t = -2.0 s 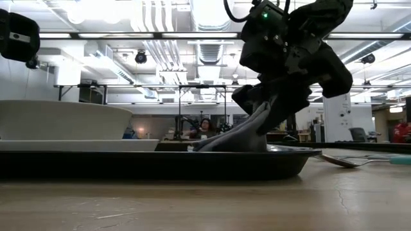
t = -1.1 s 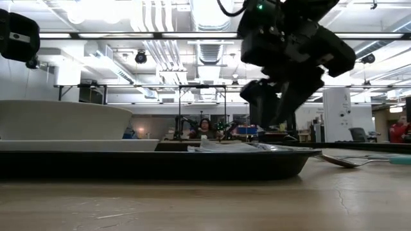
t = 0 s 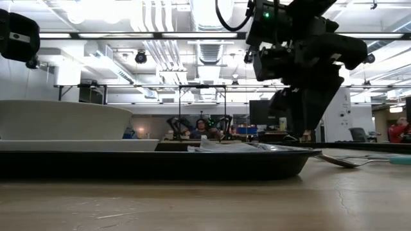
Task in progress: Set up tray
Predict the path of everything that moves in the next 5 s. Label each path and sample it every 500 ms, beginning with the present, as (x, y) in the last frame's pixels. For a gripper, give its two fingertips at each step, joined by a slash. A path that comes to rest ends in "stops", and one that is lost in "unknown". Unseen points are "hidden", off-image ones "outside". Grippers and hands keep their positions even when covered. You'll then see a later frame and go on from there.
metal fork: (367, 158) (367, 158) (367, 158) (367, 158) (367, 158) (367, 158) (367, 158) (375, 160) (376, 160) (373, 159) (359, 149)
robot's right gripper: (310, 130)/(299, 137) (306, 131)/(302, 138) (307, 138)/(309, 141) (325, 136)/(327, 138) (341, 133)/(342, 136) (374, 150)/(373, 151) (391, 169)/(387, 169) (410, 171)/(397, 170) (409, 171)/(394, 170) (400, 170)/(396, 170) (374, 154)/(374, 154)

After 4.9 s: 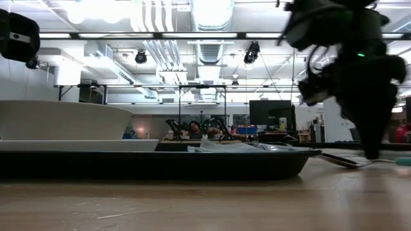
metal fork: (360, 153) (356, 132) (353, 110) (310, 95) (263, 113) (235, 129) (235, 141) (238, 147) stops
robot's right gripper: (375, 160)/(375, 160) (335, 137)/(335, 137) (339, 111)/(340, 111) (290, 103)/(291, 103) (255, 119)/(255, 119) (224, 133)/(224, 133) (231, 144)/(232, 144) (232, 146)/(233, 146) (229, 145)/(235, 146) (224, 142)/(234, 143) (194, 108)/(201, 111)

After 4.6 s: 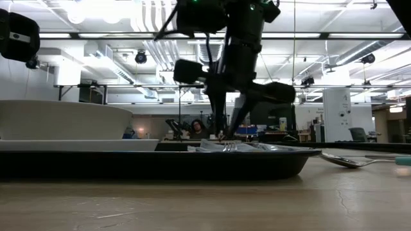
robot's right gripper: (219, 137)/(228, 138) (190, 103)/(197, 106) (246, 105)/(251, 105) (245, 85)/(249, 89) (346, 101)/(347, 103) (377, 103)/(377, 106) outside outside outside outside outside

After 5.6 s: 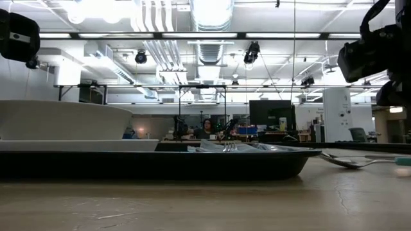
spoon with teal handle: (378, 161) (378, 161) (378, 160) (371, 150) (360, 124) (316, 110) (252, 117) (221, 128) (214, 135) (216, 144) (216, 151)
robot's right gripper: outside outside outside outside (370, 131)/(373, 131) (301, 112)/(305, 113) (241, 126)/(246, 127) (207, 132)/(211, 133) (210, 139)/(215, 140) (216, 147)/(220, 148) (215, 159)/(219, 160)

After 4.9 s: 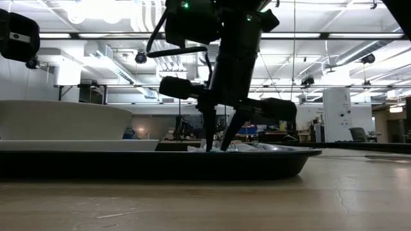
robot's right gripper: (214, 158)/(218, 159) (208, 157)/(222, 161) (205, 154)/(220, 157) (203, 150)/(215, 154) (206, 144)/(217, 147) (206, 123)/(215, 126) (194, 107)/(202, 110) (220, 109)/(229, 111) (253, 95)/(258, 96) (337, 111)/(341, 112) (371, 123)/(373, 125)

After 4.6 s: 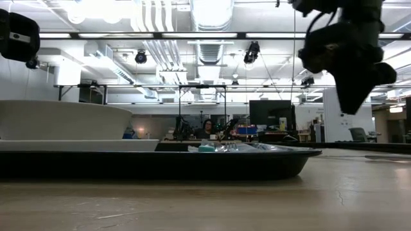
knife with gray handle: (380, 157) (380, 157) (380, 157) (380, 157) (382, 157) (382, 157) (372, 148) (372, 144) (372, 144) (366, 139) (330, 128)
robot's right gripper: (346, 113)/(349, 114) (371, 124)/(373, 125) (384, 137)/(384, 137) (402, 157)/(401, 157) (410, 169)/(410, 169) (405, 166)/(405, 166) (391, 154)/(391, 154) (388, 149)/(388, 149) (383, 148)/(384, 149) (360, 145)/(361, 145) (320, 133)/(321, 133)

